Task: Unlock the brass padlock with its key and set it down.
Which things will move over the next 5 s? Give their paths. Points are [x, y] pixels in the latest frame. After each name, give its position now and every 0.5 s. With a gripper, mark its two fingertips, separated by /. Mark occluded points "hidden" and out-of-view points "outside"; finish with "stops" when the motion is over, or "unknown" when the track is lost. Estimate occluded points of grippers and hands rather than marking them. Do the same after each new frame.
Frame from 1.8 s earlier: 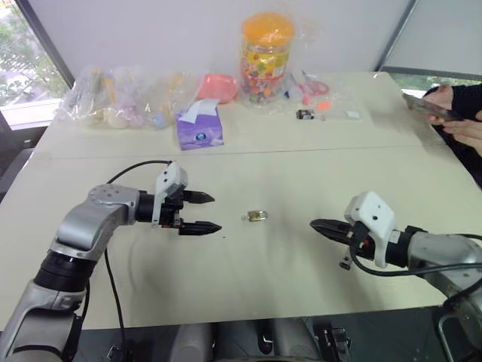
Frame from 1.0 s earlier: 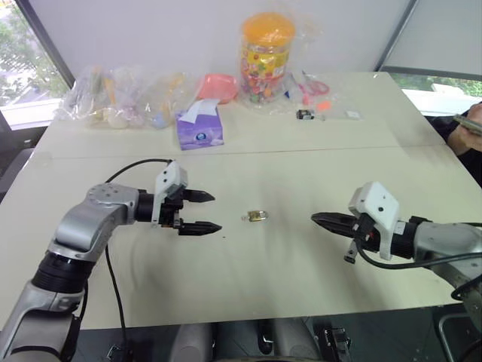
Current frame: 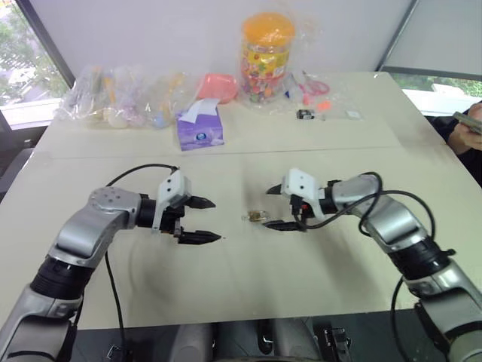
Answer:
brass padlock: [257, 216] [253, 218] [260, 191] [259, 172] [252, 174] [252, 176] [251, 179] [251, 180] [254, 179] [256, 178] [254, 175]
small silver key: [246, 218] [241, 220] [249, 189] [247, 170] [240, 172] [239, 175] [239, 177] [238, 180] hidden hidden [239, 173]
left gripper: [216, 206]/[221, 238] [215, 208]/[221, 239] [220, 193]/[228, 219] [230, 169]/[237, 187] [237, 165]/[241, 174] [238, 170]/[241, 176] [240, 175]/[242, 178] [240, 179]/[242, 181] [243, 178]/[244, 180] [245, 177]/[246, 179] [238, 172]/[243, 178]
right gripper: [266, 193]/[261, 224] [250, 207]/[250, 225] [253, 190]/[255, 188] [251, 175]/[252, 162] [244, 178]/[244, 163] [243, 181]/[243, 166] [243, 184]/[242, 169] [242, 185]/[242, 171] [244, 184]/[244, 170] [246, 183]/[246, 169] [243, 181]/[243, 166]

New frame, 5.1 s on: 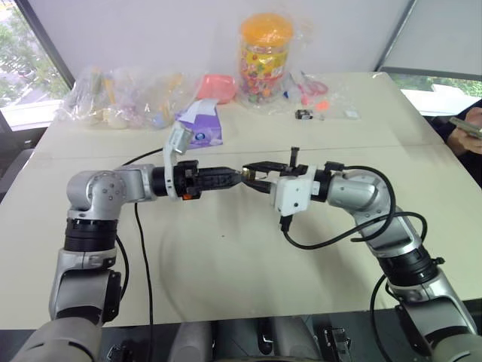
left gripper: [236, 170]/[242, 179] [242, 167]/[255, 183] [251, 170]/[255, 174] [246, 172]/[250, 177] [246, 169]/[250, 174] [245, 171]/[250, 176] [246, 166]/[250, 171] [246, 164]/[250, 170] [246, 177]/[250, 183] stops
right gripper: [242, 181]/[242, 166] [242, 180]/[240, 166] [241, 181]/[240, 166] [263, 155]/[256, 177] [257, 163]/[255, 170] [253, 173]/[252, 175] [256, 180]/[256, 183] [263, 181]/[261, 185] [267, 170]/[254, 197] [256, 177]/[251, 186] [253, 181]/[250, 185]

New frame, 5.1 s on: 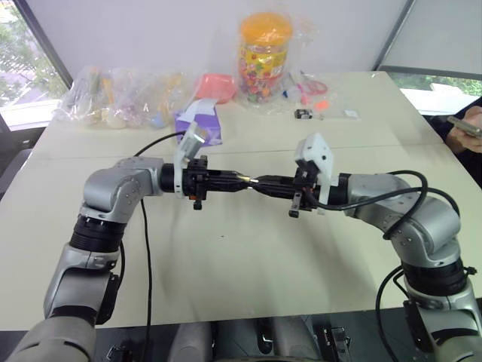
brass padlock: [247, 182] [247, 182] [248, 180] [248, 181] [249, 182] [249, 184] [248, 184] [248, 183] [253, 185] [262, 190] [271, 195]
left gripper: [245, 178]/[249, 184] [245, 178]/[249, 184] [246, 173]/[254, 192] [243, 176]/[247, 184] [242, 178]/[245, 182] [241, 180]/[244, 184] [241, 180]/[244, 184] [241, 179]/[244, 184] [246, 181]/[249, 186] [257, 186]/[260, 190] [267, 191]/[270, 194]
right gripper: [252, 181]/[250, 185] [252, 181]/[250, 185] [254, 181]/[252, 185] [254, 181]/[252, 185] [256, 179]/[253, 183] [259, 174]/[256, 178] [262, 174]/[260, 177] [261, 175]/[260, 178] [264, 177]/[263, 180] [277, 188]/[276, 191] [290, 199]/[288, 201]

